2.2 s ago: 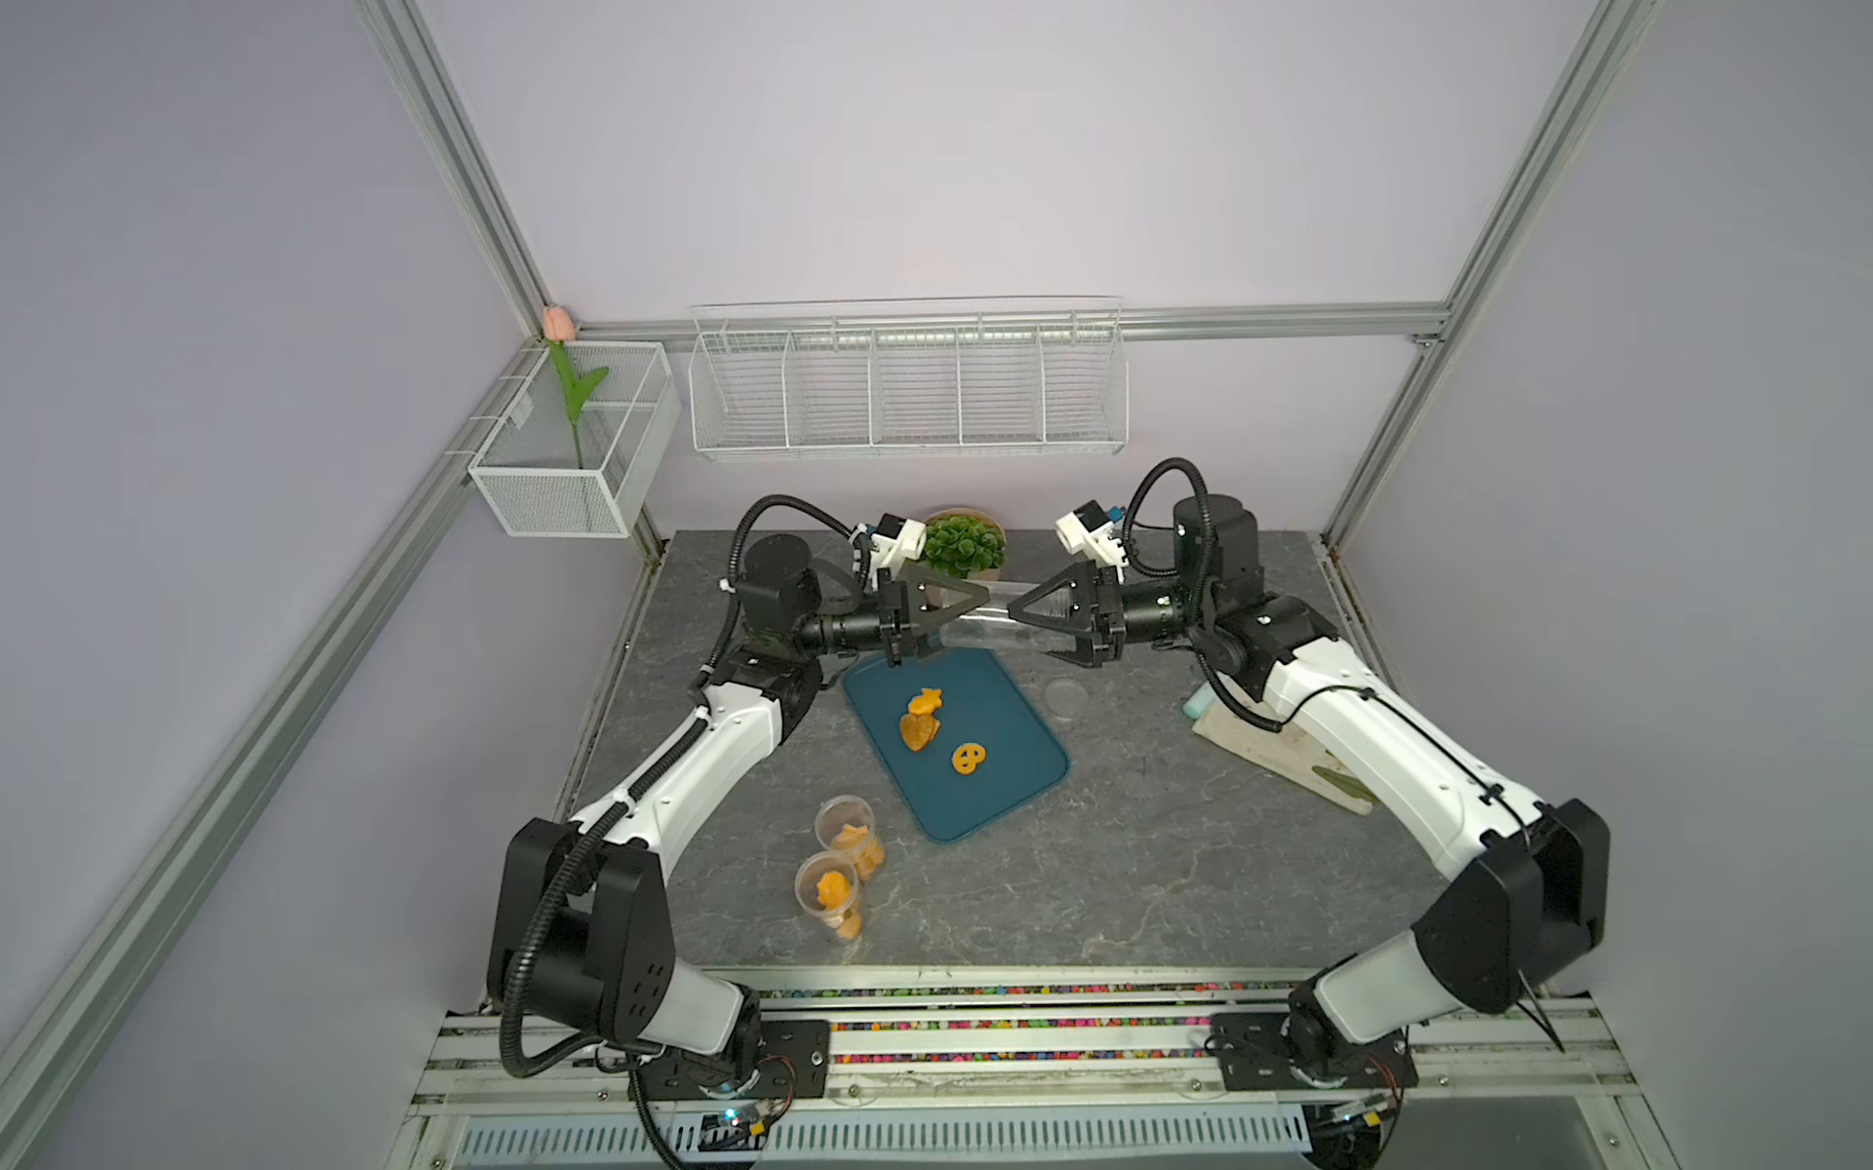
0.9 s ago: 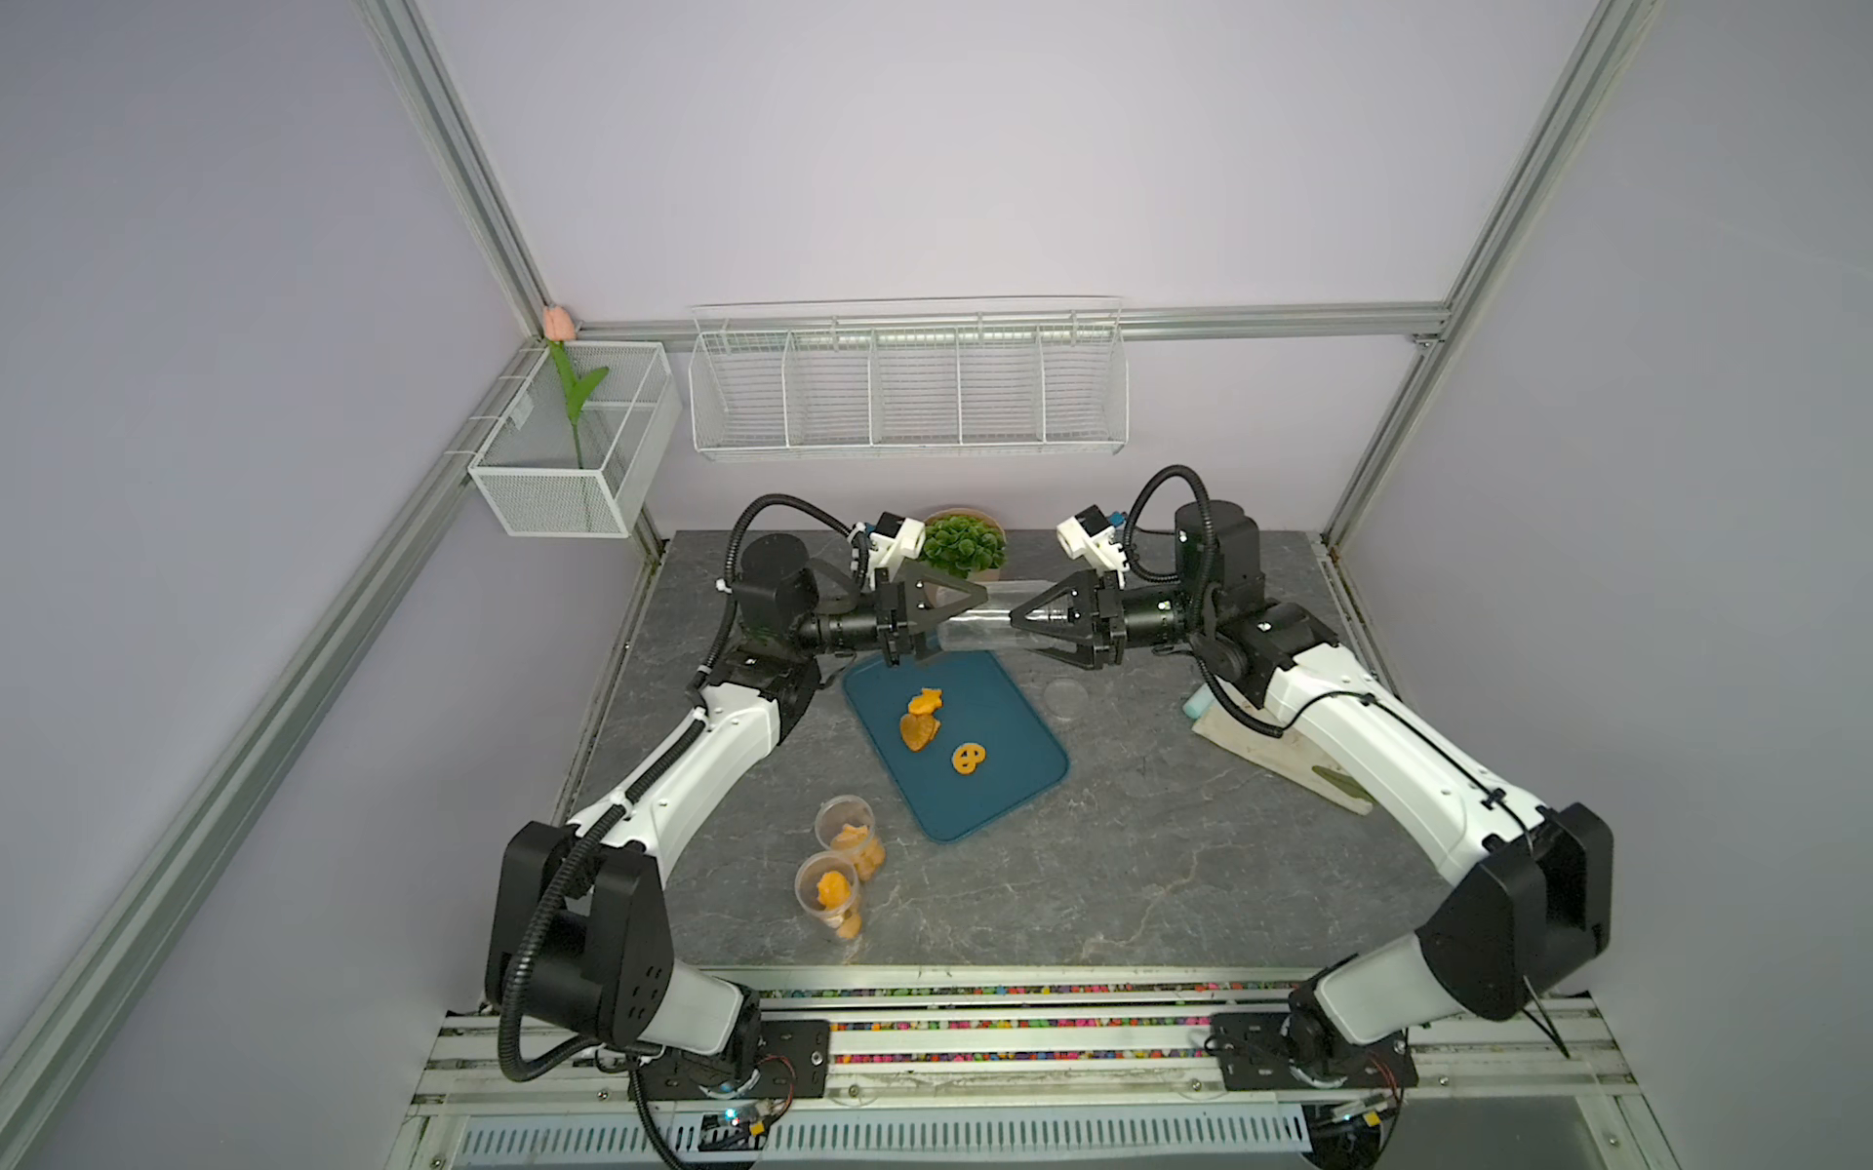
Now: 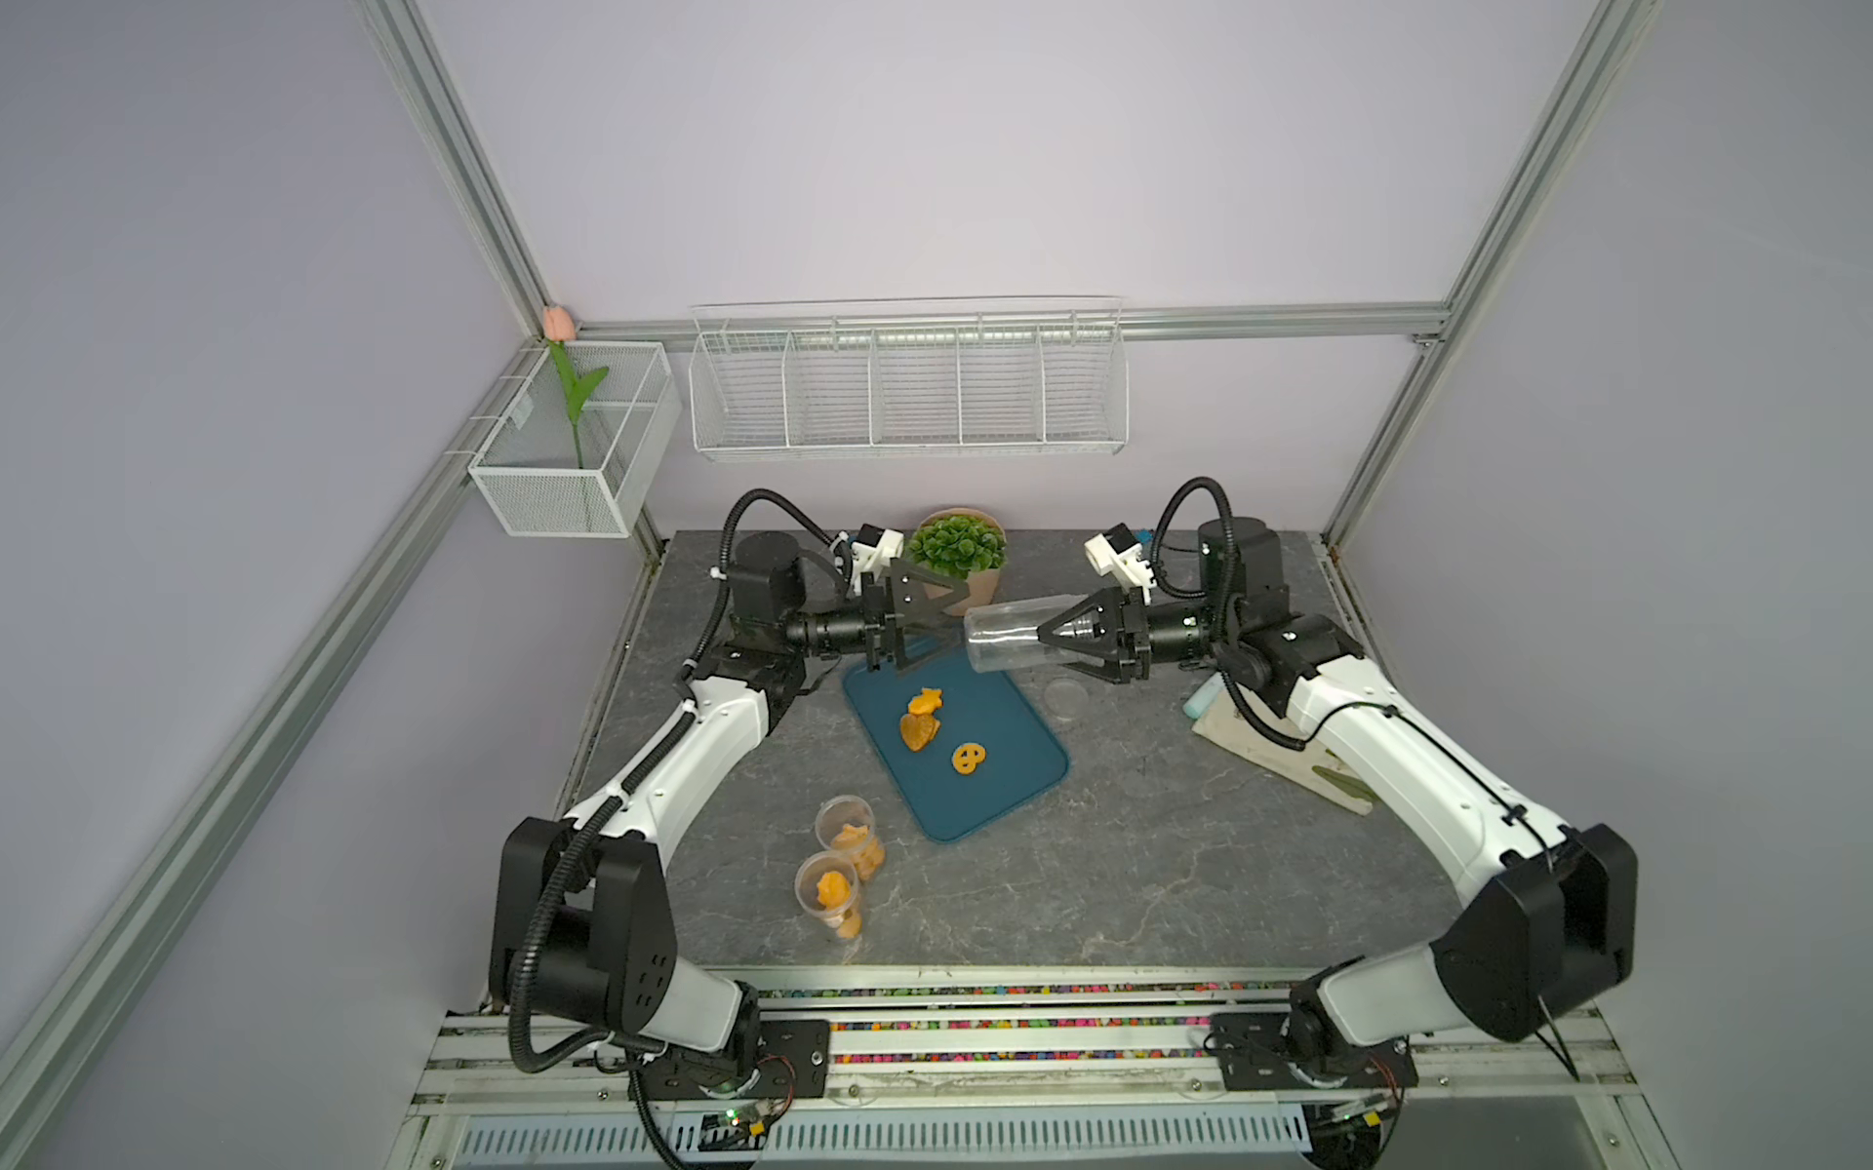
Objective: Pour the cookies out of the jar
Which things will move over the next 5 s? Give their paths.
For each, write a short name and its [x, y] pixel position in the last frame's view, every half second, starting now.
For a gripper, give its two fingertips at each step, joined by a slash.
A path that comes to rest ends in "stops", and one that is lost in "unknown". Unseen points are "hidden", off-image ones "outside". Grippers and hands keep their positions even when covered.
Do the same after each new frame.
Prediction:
empty clear jar: [1018, 635] [1054, 653] [1058, 646] [1065, 643] [1070, 648] [1063, 652] stops
robot's left gripper: [958, 639]/[966, 594] [912, 658]/[935, 617] [902, 672]/[929, 631] [897, 684]/[925, 643] [890, 685]/[919, 643] [890, 693]/[919, 650] [890, 693]/[919, 650] [890, 693]/[919, 651] [890, 693]/[919, 652] [884, 698]/[915, 657] [810, 729]/[876, 699]
robot's right gripper: [1038, 635]/[1045, 654] [1081, 657]/[1092, 681] [1067, 645]/[1086, 667] [1061, 644]/[1086, 664] [1072, 639]/[1105, 653] [1054, 655]/[1095, 655] [1038, 670]/[1084, 660] [1036, 676]/[1090, 663] [1041, 646]/[1098, 634] [1109, 597]/[1172, 609] [1096, 630]/[1150, 646]

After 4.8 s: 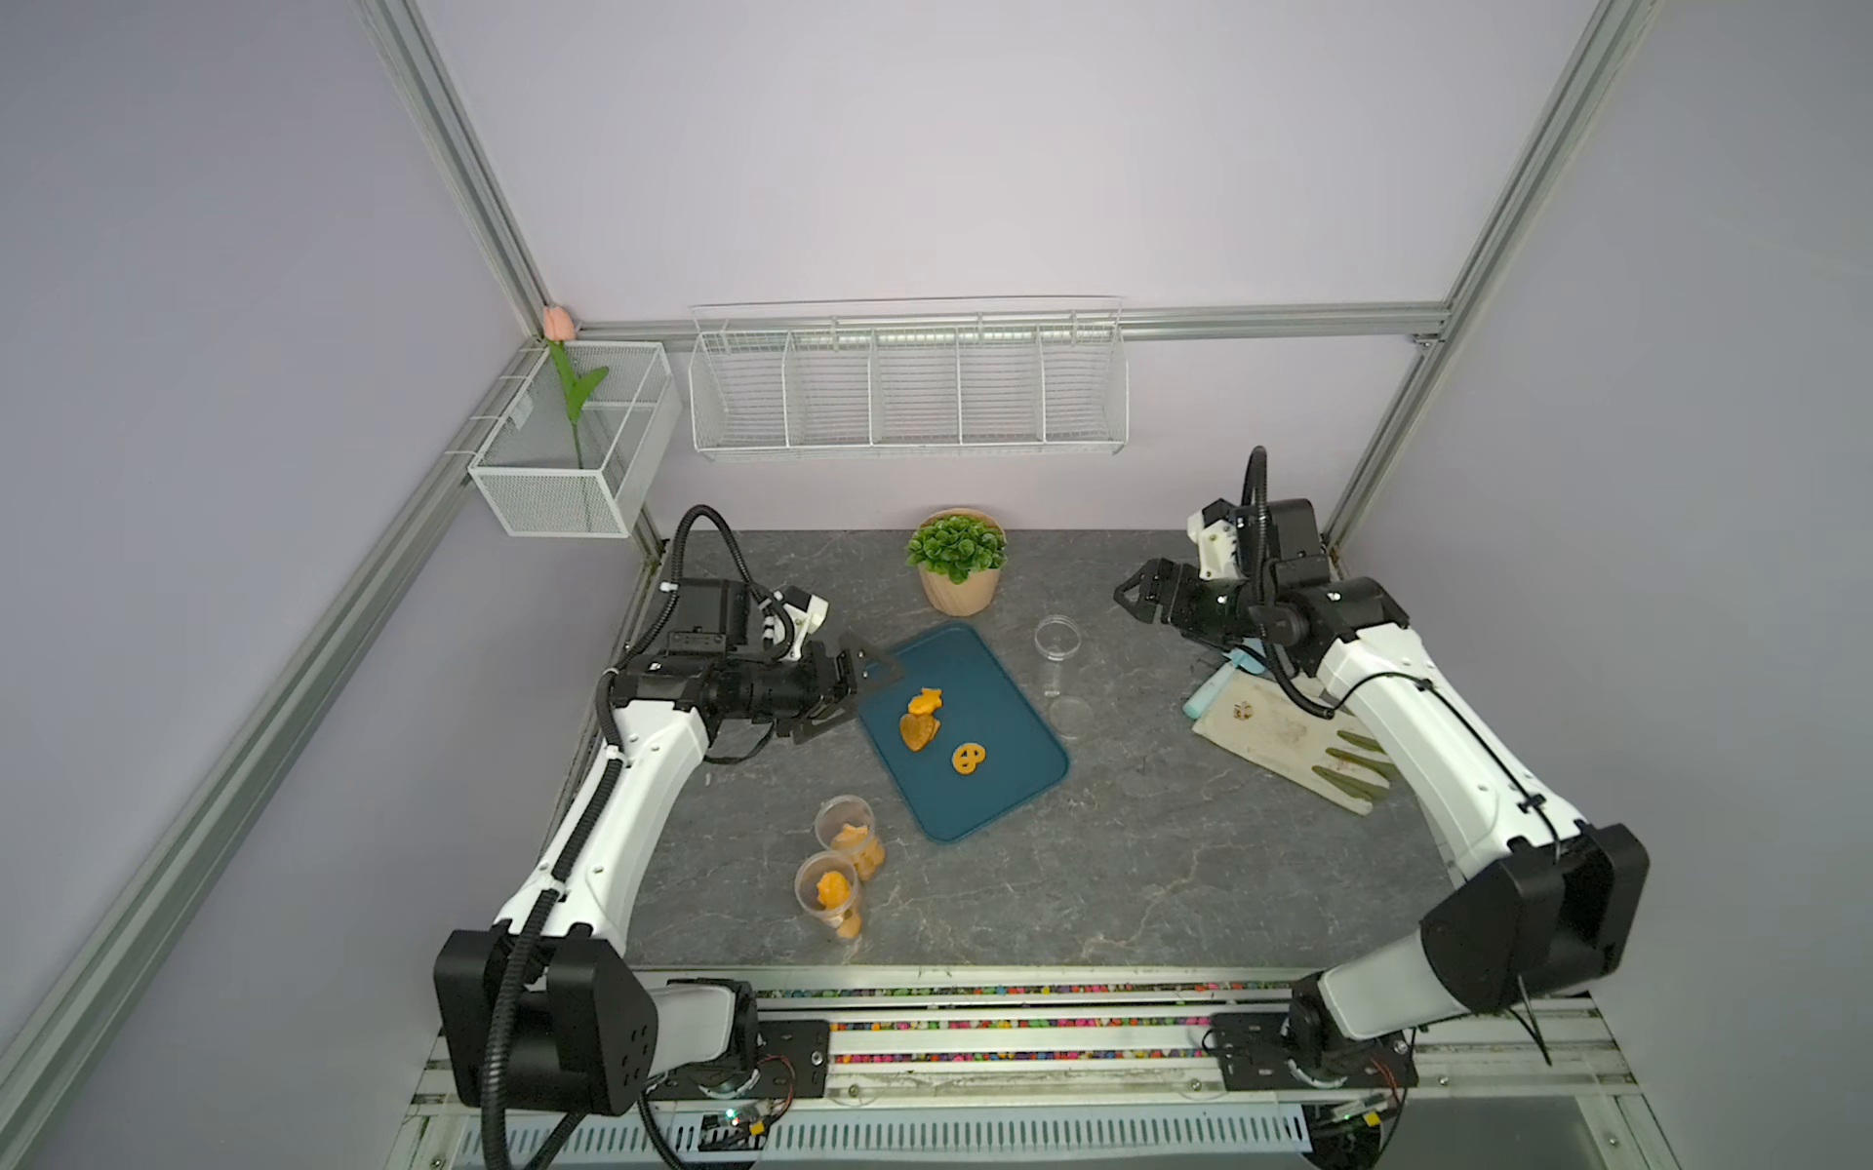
clear jar with cookies: [849, 837] [849, 837] [849, 837] [849, 837] [849, 837] [856, 832] [896, 814] [987, 805] [1017, 810] [1036, 813] [1036, 813]
clear round lid: [843, 822] [843, 822] [843, 822] hidden hidden hidden hidden hidden hidden [1039, 793] [1039, 793]
orange flower-shaped cookie: [854, 842] [854, 842] [854, 842] hidden hidden hidden hidden hidden hidden [1036, 819] [1036, 819]
round orange cookie: [863, 851] [863, 851] [863, 851] [863, 851] [864, 852] [870, 851] [903, 837] [986, 828] [1016, 830] [1033, 831] [1033, 831]
robot's left gripper: [857, 708]/[902, 672] [799, 762]/[878, 741] [809, 827]/[894, 818] [813, 840]/[892, 833] [823, 843]/[886, 839] [827, 845]/[882, 841] [851, 811]/[907, 811] [974, 801]/[1025, 821] [1007, 797]/[1067, 829] [1001, 758]/[1075, 793] [841, 743]/[921, 738]
robot's right gripper: [1116, 594]/[1168, 616] [1062, 675]/[1121, 683] [1039, 688]/[1098, 693] [1041, 698]/[1100, 703] [1045, 701]/[1104, 704] [1056, 708]/[1116, 711] [1066, 713]/[1126, 716] [1145, 714]/[1208, 722] [1171, 744]/[1237, 752] [1162, 730]/[1228, 738] [1082, 760]/[1146, 752]

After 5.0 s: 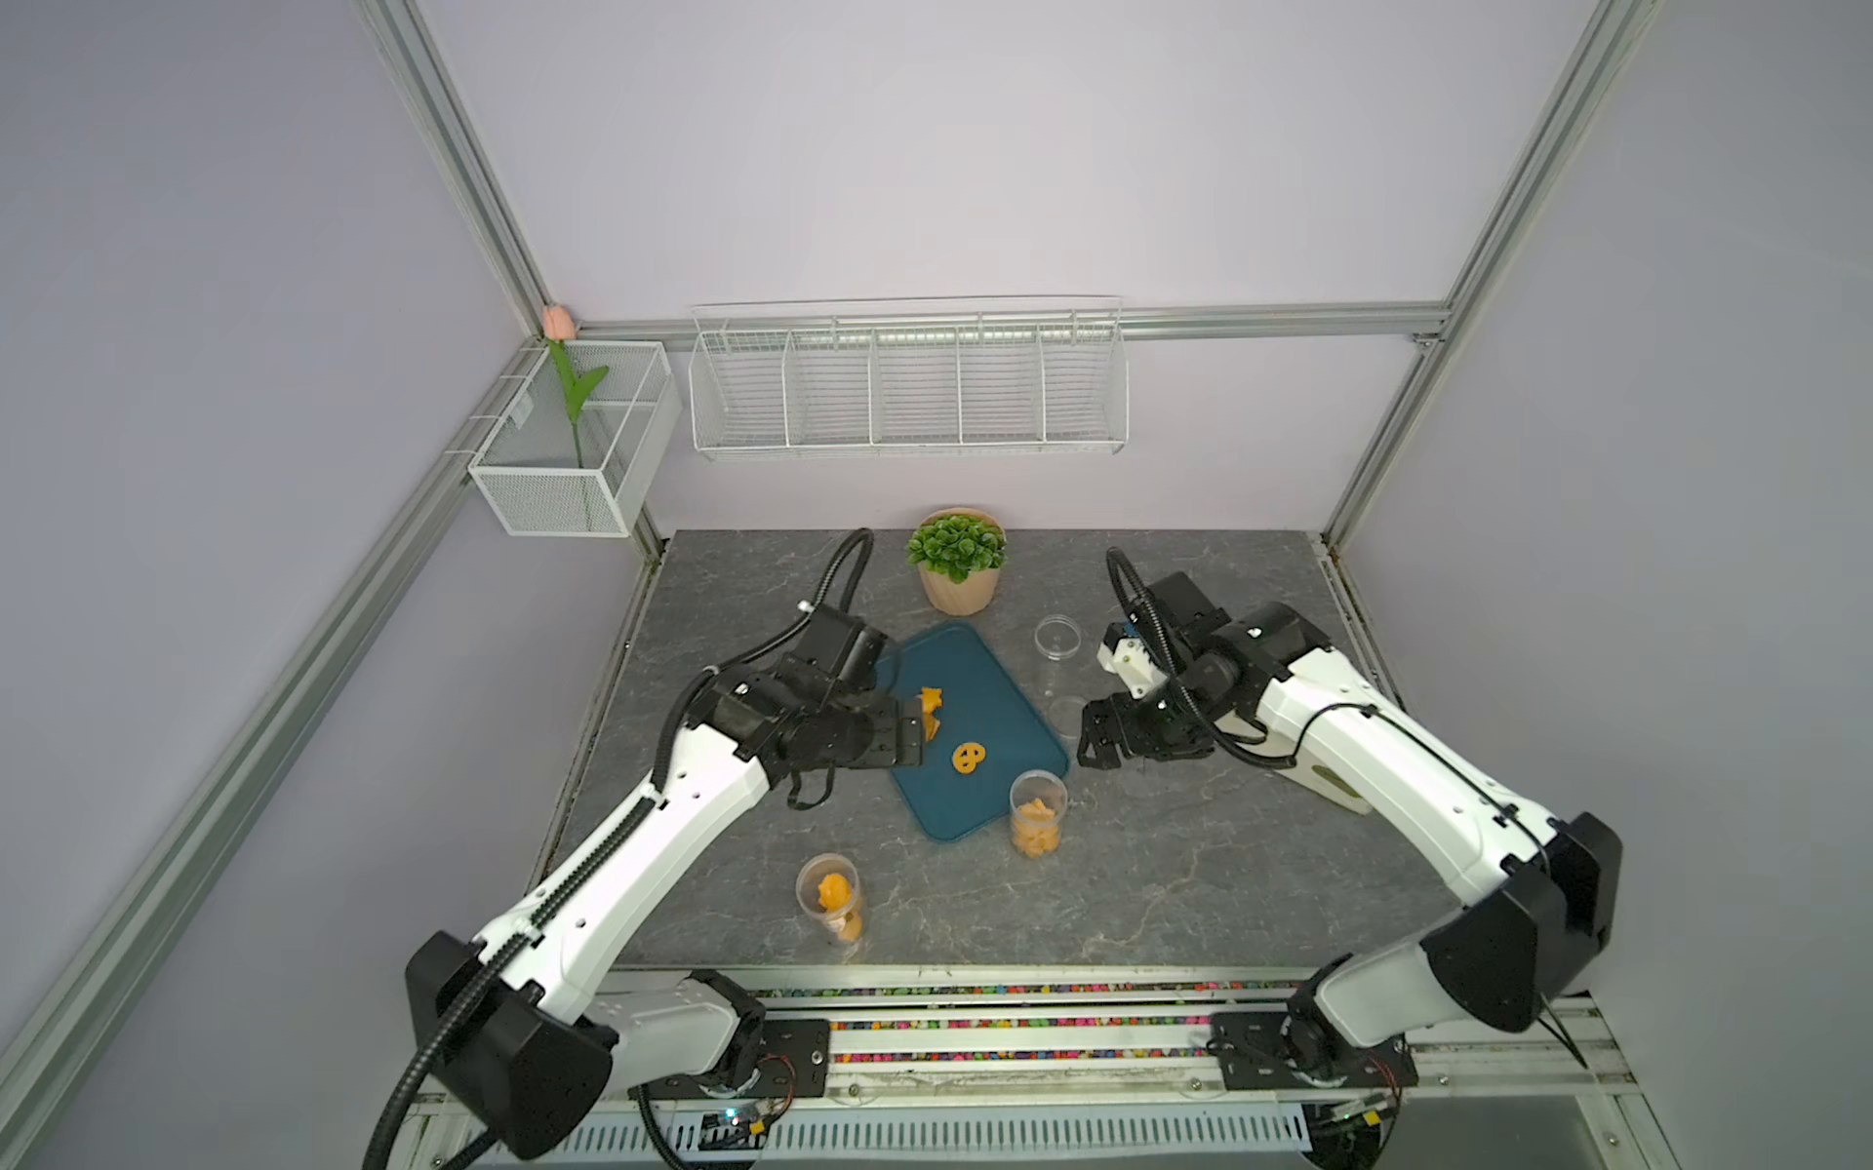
clear jar with cookies: [1036, 813] [1036, 813] [1036, 813] [1035, 814] [1032, 802] [1028, 730] [1023, 658] [1011, 601] [994, 576] [990, 590] [992, 600]
clear round lid: [1039, 793] [1039, 793] hidden hidden hidden hidden [1068, 623] [1063, 599] [1055, 576] [1048, 587] [1049, 597]
orange flower-shaped cookie: [1036, 819] [1036, 819] [1036, 819] [1036, 821] [1034, 813] [1024, 737] [1014, 662] [997, 605] [982, 586] [978, 602] [980, 613]
round orange cookie: [1033, 831] [1033, 831] [1033, 831] [1033, 832] [1030, 821] [1017, 743] [1003, 666] [985, 607] [968, 579] [963, 593] [966, 605]
robot's left gripper: [841, 743]/[921, 738] [790, 782]/[857, 746] [788, 785]/[855, 749] [787, 789]/[854, 752] [788, 788]/[855, 751] [791, 784]/[857, 747] [837, 711]/[885, 664] [893, 626]/[902, 569] [932, 600]/[922, 537] [985, 608]/[974, 543] [992, 624]/[985, 562]
robot's right gripper: [1082, 760]/[1146, 752] [1013, 799]/[1075, 770] [1010, 828]/[1067, 788] [1018, 842]/[1076, 799] [1026, 838]/[1067, 808] [1039, 804]/[1083, 778] [1046, 680]/[1088, 676] [1028, 613]/[1051, 627] [1017, 589]/[1028, 605] [1015, 604]/[1024, 621] [1017, 613]/[1026, 630]

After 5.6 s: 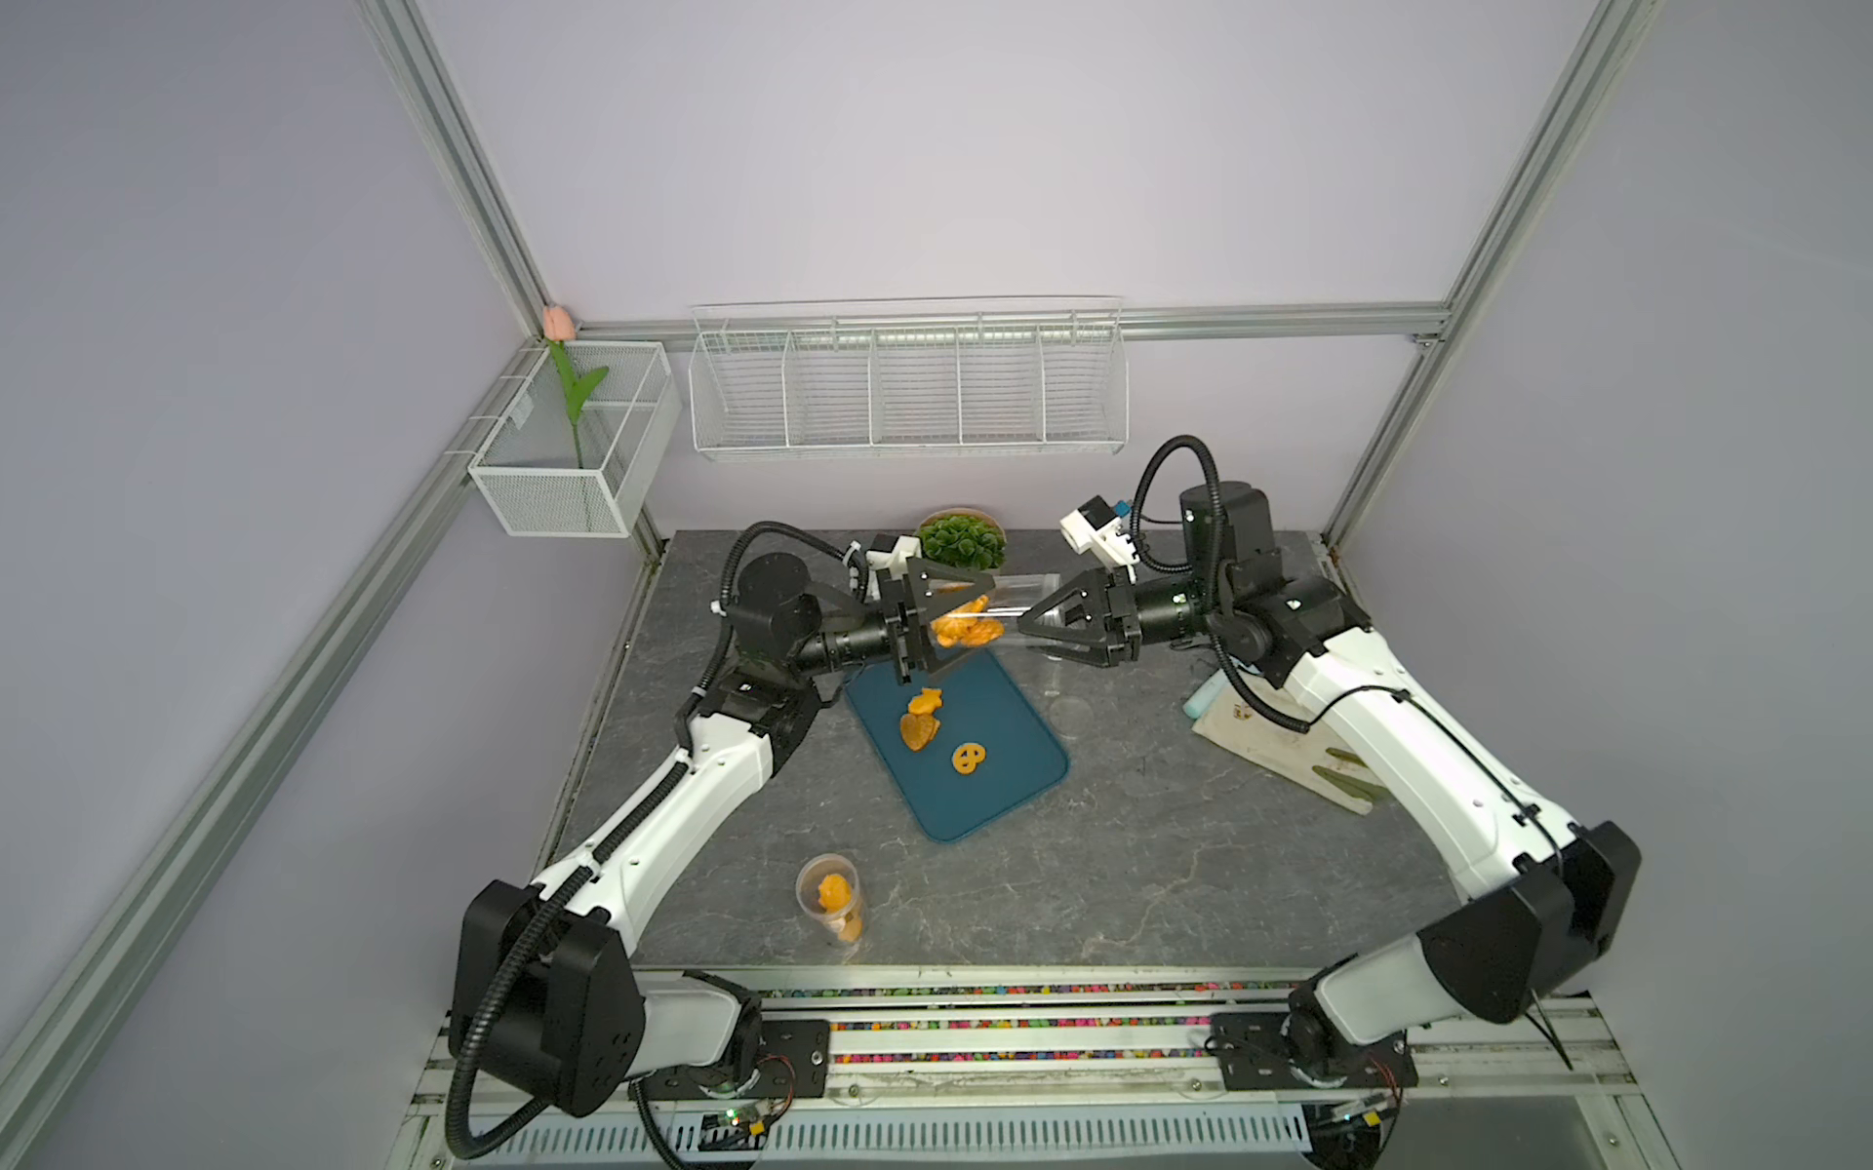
clear round lid: [1051, 608] [1052, 612] [1055, 614] [1057, 614] [1058, 616] [1066, 625] [1073, 636] [1081, 642] [1094, 652] [1124, 675] [1113, 742]
orange flower-shaped cookie: [983, 626] [990, 630] [996, 632] [997, 631] [997, 630] [1008, 639] [1012, 648] [1017, 654] [1021, 655] [1021, 632] [1021, 632]
round orange cookie: [969, 620] [974, 624] [978, 626] [978, 625] [979, 624] [987, 633] [991, 639] [996, 645] [1000, 646] [995, 623] [995, 623]
robot's left gripper: [991, 634]/[990, 584] [991, 630]/[990, 586] [990, 631]/[989, 589] [990, 629]/[989, 588] [989, 628]/[988, 587] [998, 633]/[997, 594] [1005, 639]/[1004, 600] [1007, 644]/[1007, 604] [1014, 653]/[1015, 613] [993, 627]/[991, 585] [993, 626]/[991, 584]
robot's right gripper: [1019, 626]/[1027, 643] [1018, 626]/[1028, 647] [1028, 619]/[1037, 642] [1043, 602]/[1045, 629] [1043, 609]/[1045, 628] [1058, 619]/[1058, 635] [1061, 644]/[1066, 640] [1063, 666]/[1073, 628] [1073, 684]/[1086, 633] [1102, 693]/[1124, 636] [1104, 730]/[1136, 693]

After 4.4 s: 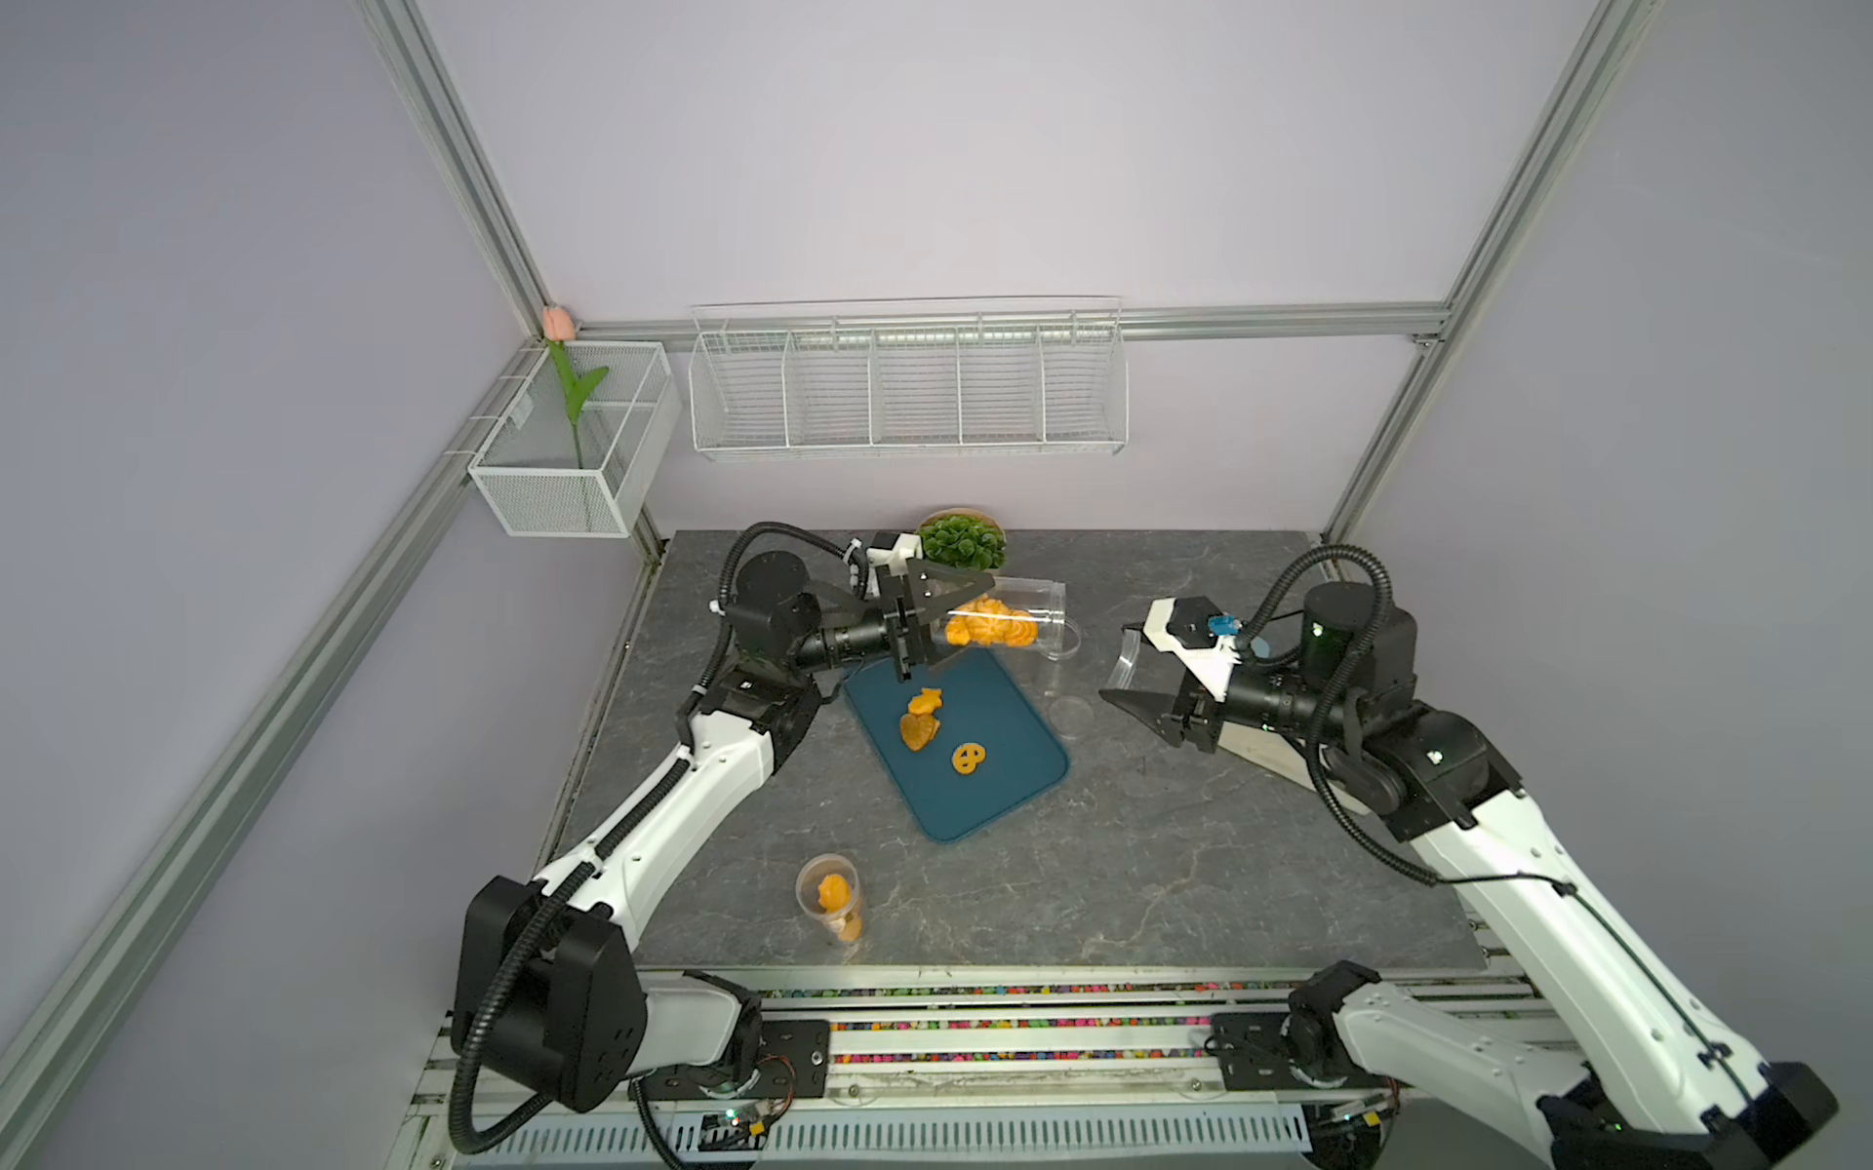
clear jar with cookies: [1001, 611] [1001, 611] [1001, 611] [999, 616] [996, 624] [979, 637] [956, 657] [951, 680] [947, 694] [943, 706] [935, 710]
clear round lid: [1127, 661] [1115, 728] [1103, 796] [1068, 844] stops
orange flower-shaped cookie: [1021, 632] [1021, 632] [1021, 632] [1019, 636] [1014, 644] [996, 656] [971, 675] [963, 697] [959, 710] [961, 725] [993, 775]
round orange cookie: [995, 623] [995, 623] [995, 623] [993, 627] [988, 635] [972, 649] [950, 666] [943, 689] [940, 703] [942, 717] [949, 731]
robot's left gripper: [992, 628]/[991, 585] [993, 626]/[991, 584] [993, 626]/[991, 584] [991, 628]/[990, 587] [985, 638]/[984, 597] [968, 648]/[968, 610] [941, 668]/[942, 632] [941, 690]/[946, 656] [937, 700]/[946, 669] [934, 710]/[947, 681] [920, 722]/[937, 694]
robot's right gripper: [1101, 691]/[1122, 634] [1105, 722]/[1134, 678] [1087, 796]/[1128, 781] [1074, 853]/[1122, 842] [1080, 809]/[1137, 796] [1088, 776]/[1152, 768] [1086, 809]/[1144, 805] [1083, 815]/[1141, 811] [1075, 818]/[1133, 814] stops

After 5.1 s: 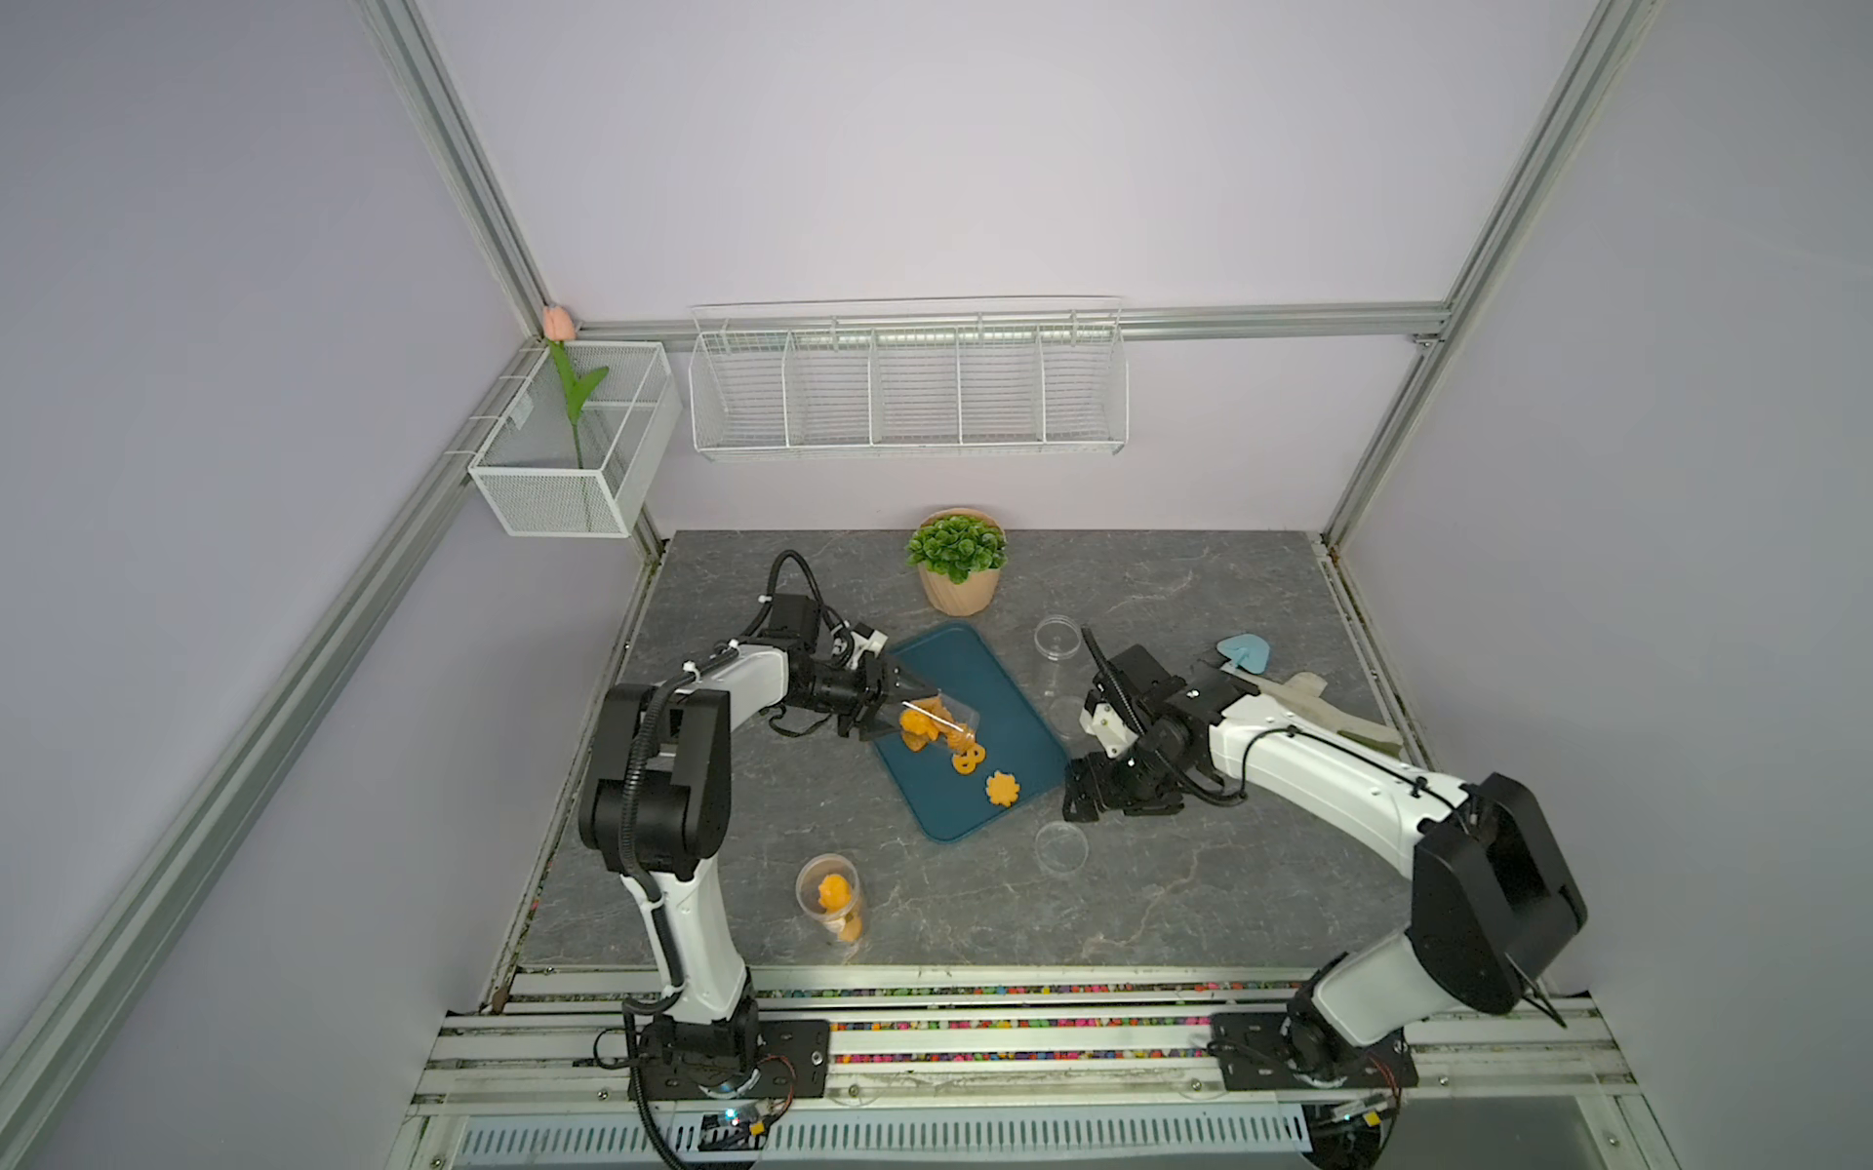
round orange cookie: [951, 734] [951, 728] [948, 728] [948, 728] [945, 722] [945, 725] [960, 737] [1016, 763] stops

